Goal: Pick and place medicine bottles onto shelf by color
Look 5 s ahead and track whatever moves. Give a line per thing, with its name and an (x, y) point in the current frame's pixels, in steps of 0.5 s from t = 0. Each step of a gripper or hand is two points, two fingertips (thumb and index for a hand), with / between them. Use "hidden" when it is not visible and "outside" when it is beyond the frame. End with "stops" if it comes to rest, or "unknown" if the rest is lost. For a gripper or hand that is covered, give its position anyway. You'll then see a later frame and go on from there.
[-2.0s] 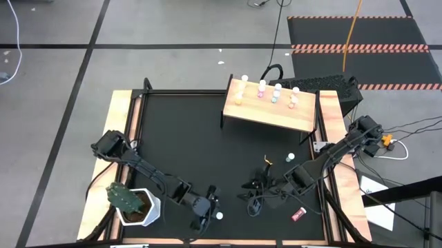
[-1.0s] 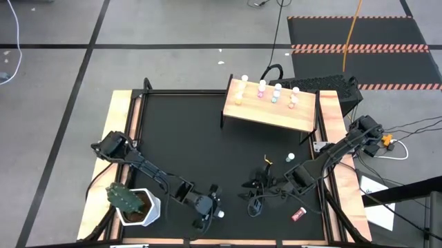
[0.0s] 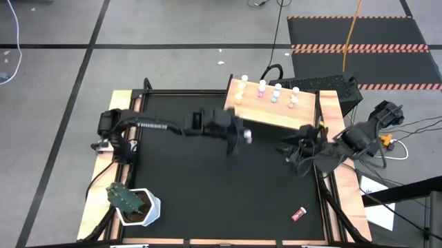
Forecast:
pink bottle with white cap: (248, 136) (259, 99) (258, 101) stops
robot's left gripper: (247, 135)/(248, 141) (259, 94)/(260, 99) (259, 96)/(260, 101) (257, 96)/(258, 101) (258, 97)/(259, 102) (259, 97)/(260, 103) (258, 94)/(260, 105) (254, 80)/(258, 95) (243, 64)/(248, 76) (234, 64)/(239, 73) (251, 94)/(253, 102)
robot's right gripper: (276, 147)/(280, 139) (288, 128)/(293, 120) (290, 120)/(295, 114) (290, 117)/(295, 111) (290, 116)/(296, 111) (288, 117)/(294, 111) (287, 118)/(293, 113) (288, 118)/(295, 113) (273, 111)/(278, 106) (278, 155)/(282, 151) (291, 164)/(295, 159)

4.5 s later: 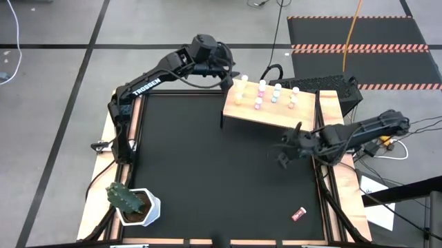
robot's left gripper: (234, 64)/(239, 73) (251, 94)/(253, 102) (269, 130)/(270, 140) (269, 151)/(270, 163) (265, 144)/(267, 155) (263, 144)/(263, 155) (263, 140)/(263, 152) (264, 142)/(264, 154) (264, 143)/(264, 155) (264, 141)/(264, 153) (263, 139)/(264, 151)
robot's right gripper: (278, 155)/(282, 151) (291, 164)/(295, 159) (296, 173)/(298, 167) (294, 173)/(297, 168) (290, 162)/(293, 156) (289, 160)/(293, 155) (289, 159)/(292, 154) (280, 161)/(284, 156) (286, 163)/(289, 157) (286, 164)/(290, 155) (286, 160)/(293, 155)

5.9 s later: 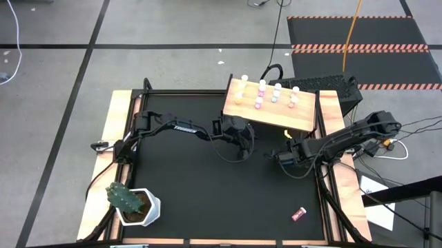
teal bottle with white cap: hidden hidden (260, 144) (261, 140) (262, 134) (262, 130) (261, 127) (261, 122) (263, 110) (268, 105) (273, 103)
robot's left gripper: (257, 137)/(257, 148) (256, 133)/(257, 144) (258, 138)/(256, 149) (262, 127)/(259, 139) (264, 128)/(263, 137) (264, 128)/(263, 136) (263, 123)/(263, 132) (262, 120)/(262, 126) (263, 104)/(264, 110) (280, 104)/(282, 110) (283, 98)/(285, 104)
robot's right gripper: (281, 160)/(289, 162) (274, 164)/(277, 163) (260, 159)/(261, 155) (260, 142)/(261, 137) (259, 138)/(260, 133) (257, 136)/(259, 131) (257, 132)/(259, 127) (257, 128)/(259, 123) (277, 115)/(286, 106) (293, 103)/(304, 96) (295, 102)/(307, 94)

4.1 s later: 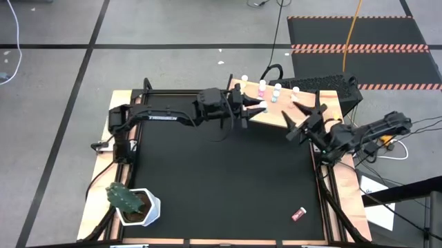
teal bottle with white cap: (264, 107) (269, 105) (274, 103) (277, 104) (277, 106) (277, 108) stops
robot's left gripper: (264, 103)/(265, 109) (284, 104)/(286, 110) (281, 98)/(283, 103) (278, 101)/(280, 106) (278, 101)/(280, 106) (279, 105)/(280, 110) (279, 103)/(280, 109) (278, 104)/(280, 109) (278, 104)/(279, 110) (277, 101)/(280, 111) (272, 92)/(275, 102)
robot's right gripper: (282, 111)/(292, 103) (294, 103)/(305, 95) stops

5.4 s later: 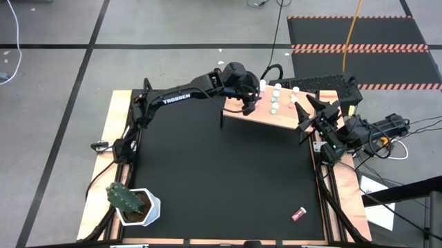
robot's left gripper: (259, 92)/(261, 98) (255, 85)/(256, 87) (254, 84)/(254, 85) (251, 88)/(251, 88) (251, 89)/(251, 89) (249, 87)/(249, 87) stops
robot's right gripper: (295, 102)/(306, 96) (295, 101)/(305, 96) (273, 94)/(277, 90) (267, 82)/(268, 81) (265, 86)/(265, 86) (264, 85)/(264, 85) (263, 86)/(263, 86) (264, 86)/(264, 86) (266, 86)/(266, 86) (264, 89)/(264, 89) (264, 90)/(264, 90)

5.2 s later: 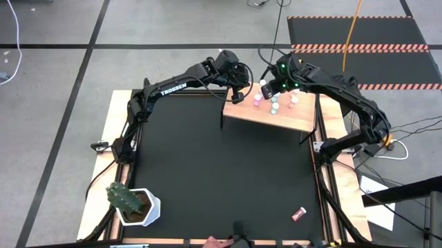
human hand: (233, 241)/(211, 237) (231, 247)/(211, 241) outside outside (213, 247)/(206, 243) (225, 245)/(210, 240) (234, 244)/(214, 238) (228, 246)/(215, 241) (224, 247)/(217, 243) stops
robot's left gripper: (248, 85)/(249, 86) (250, 88)/(250, 89) (248, 87)/(248, 87) (247, 83)/(247, 84) (246, 82)/(247, 83) (247, 85)/(247, 86) (251, 88)/(251, 89) (254, 94)/(254, 95) stops
robot's right gripper: (266, 88)/(266, 88) (270, 92)/(270, 92) (275, 122)/(275, 122) (274, 116)/(274, 116) (275, 109)/(275, 109) (272, 108)/(272, 108) (270, 93)/(270, 93) (265, 93)/(265, 93) stops

